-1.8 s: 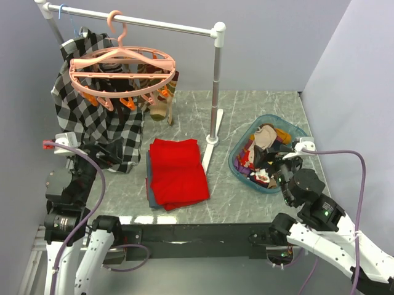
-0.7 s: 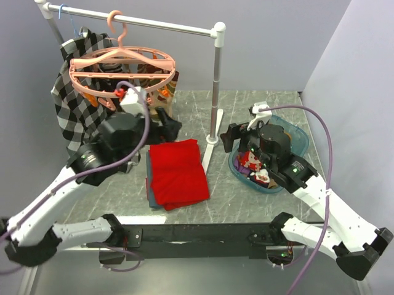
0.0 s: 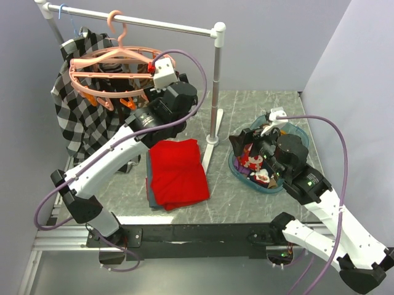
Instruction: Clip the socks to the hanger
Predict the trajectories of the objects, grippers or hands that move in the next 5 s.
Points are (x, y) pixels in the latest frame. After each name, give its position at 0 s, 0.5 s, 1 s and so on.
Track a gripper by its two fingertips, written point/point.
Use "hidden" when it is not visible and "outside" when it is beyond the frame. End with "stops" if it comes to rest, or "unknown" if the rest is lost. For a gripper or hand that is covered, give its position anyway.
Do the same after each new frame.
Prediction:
pink round clip hanger: (122, 69) (121, 66) (120, 69) (119, 69) (119, 70) (120, 69) (122, 68) (125, 67) (126, 68) (129, 68) (132, 69)
beige sock with red cuff: (254, 157) (254, 157) (254, 157) (254, 157) (254, 157) (254, 157) (254, 157) (254, 157) (251, 156) (240, 148) (228, 138)
robot's left gripper: (162, 96)/(182, 90) (156, 91)/(175, 84) (157, 94)/(171, 88) (158, 84)/(159, 84) (162, 91)/(162, 91) (159, 94)/(160, 94) (161, 96)/(161, 96) (164, 98)/(164, 98) (164, 99)/(164, 99) (164, 99)/(164, 99) (168, 99)/(169, 99)
robot's right gripper: (231, 135)/(252, 130) (232, 136)/(253, 131) (225, 144)/(244, 136) (213, 144)/(230, 132) (215, 143)/(232, 131) (217, 139)/(236, 129) (246, 143)/(265, 147) (244, 164)/(253, 166) (248, 162)/(248, 162) (247, 144)/(247, 144) (225, 132)/(225, 132)

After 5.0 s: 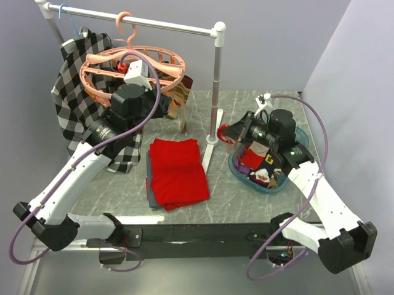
pink round clip hanger: (132, 69) (136, 69) (137, 69) (137, 69) (139, 67) (139, 66) (136, 65) (133, 65) (130, 64) (129, 62) (126, 63)
beige sock with red cuff: (227, 138) (194, 121) (190, 115) (187, 110) (188, 109) (187, 109) (185, 110) (184, 112) (182, 113) (182, 113) (183, 117)
robot's left gripper: (169, 99)/(169, 99) (172, 97)/(172, 97) (172, 97)/(173, 97) (173, 97)/(174, 97) (173, 98)/(173, 98) (170, 99)/(174, 99) (159, 98)/(174, 96) (159, 104)/(176, 100) (158, 102)/(174, 96) (159, 101)/(171, 95) (165, 94)/(165, 94)
robot's right gripper: (223, 130)/(223, 130) (194, 112)/(194, 112) (188, 102)/(188, 102) (184, 100)/(184, 100) (181, 100)/(181, 100) (181, 100)/(181, 100) (180, 101)/(180, 101) (180, 101)/(180, 101) (179, 105)/(179, 105) stops

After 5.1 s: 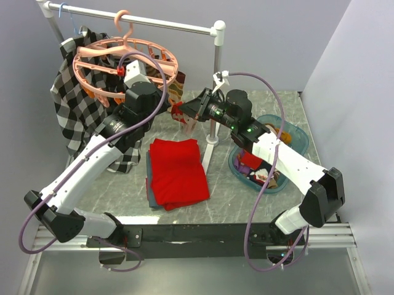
pink round clip hanger: (126, 63) (126, 65) (129, 66) (131, 66) (133, 66) (135, 66) (137, 64) (129, 65) stops
beige sock with red cuff: (183, 118) (182, 117) (183, 116) (183, 114) (183, 110) (184, 109) (186, 110) (181, 106) stops
robot's left gripper: (165, 95)/(165, 95) (164, 96)/(164, 96) (166, 95)/(166, 95) (167, 94)/(168, 94) (169, 93)/(170, 93) (170, 93)/(171, 93) (165, 94)/(180, 93) (147, 95)/(168, 90) (148, 104)/(167, 98) (146, 99)/(162, 94) (149, 94)/(157, 92)
robot's right gripper: (179, 107)/(179, 107) (179, 106)/(179, 106) (181, 106)/(181, 106) (180, 104)/(180, 104) (180, 99)/(180, 99) (180, 96)/(180, 96) (179, 95)/(179, 95) stops

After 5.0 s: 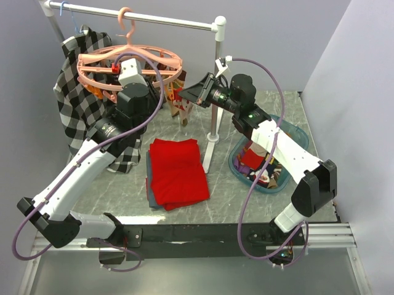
beige sock with red cuff: (182, 104) (177, 111) (175, 114) (170, 114) (171, 117) (165, 111) (165, 114) (165, 114) (166, 114) (172, 116) (173, 115)
beige sock with red cuff: (259, 146) (259, 146) (259, 146) (259, 146) (259, 146) (257, 147) (252, 151) (248, 154) (248, 149) (213, 140) (174, 137)
robot's left gripper: (149, 94)/(156, 92) (151, 93)/(155, 92) (149, 96)/(153, 95) (151, 97)/(155, 96) (151, 98)/(155, 97) (149, 99)/(153, 98) (148, 100)/(152, 99) (148, 101)/(152, 100) (150, 101)/(153, 100) (155, 100)/(158, 100) (156, 102)/(159, 101)
robot's right gripper: (179, 93)/(179, 93) (185, 99)/(194, 100) (232, 137)/(246, 134) (244, 162)/(252, 161) (249, 166)/(252, 165) (252, 157)/(252, 157) (247, 157)/(249, 157) (247, 161)/(254, 160) (248, 159)/(248, 159) (216, 129)/(216, 129) (162, 133)/(162, 133)

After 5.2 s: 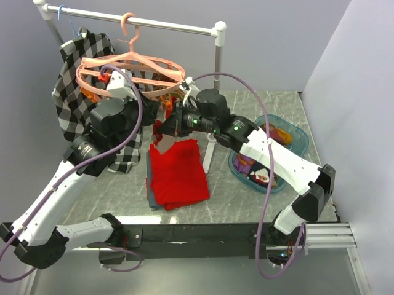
pink round clip hanger: (130, 72) (134, 73) (135, 72) (135, 71) (135, 70) (136, 69) (138, 69) stops
beige sock with red cuff: (172, 114) (177, 115) (178, 115) (179, 115) (180, 115) (182, 114) (184, 114) (185, 113) (187, 111) (187, 108) (185, 107)
beige sock with red cuff: (163, 137) (175, 125) (176, 125) (176, 126) (176, 126) (179, 124) (182, 122) (185, 120) (185, 117) (184, 113) (182, 112)
robot's left gripper: (155, 103)/(158, 102) (154, 105)/(157, 105) (158, 105)/(161, 105) (158, 105)/(161, 104) (155, 105)/(158, 105) (146, 107)/(167, 106) (140, 112)/(155, 109) (150, 107)/(162, 105) (148, 102)/(163, 98) (149, 99)/(159, 97) (151, 97)/(155, 97)
robot's right gripper: (158, 129)/(158, 129) (169, 114)/(169, 114) (167, 108)/(167, 108) (165, 107)/(165, 107) (165, 107)/(165, 107) (168, 104)/(177, 107) (172, 102)/(183, 103) (175, 105)/(186, 104) (179, 119)/(191, 117) (191, 131)/(203, 127) (201, 142)/(214, 138)

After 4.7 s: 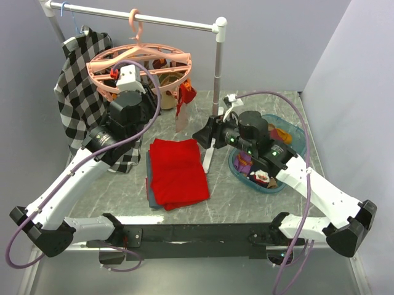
robot's left gripper: (150, 98)/(157, 96) (149, 98)/(157, 97) (148, 97)/(156, 96) (151, 96)/(153, 96) (152, 93)/(153, 93) (151, 92)/(153, 92) (151, 92)/(153, 92) (151, 93)/(153, 92) (145, 94)/(156, 91) (149, 95)/(164, 91) (150, 93)/(162, 89)
robot's right gripper: (193, 135)/(205, 132) (202, 143)/(215, 139) (190, 130)/(202, 124) (165, 117)/(172, 105) (159, 110)/(167, 99) (155, 108)/(162, 99) (154, 107)/(159, 100) (155, 102)/(156, 100) stops

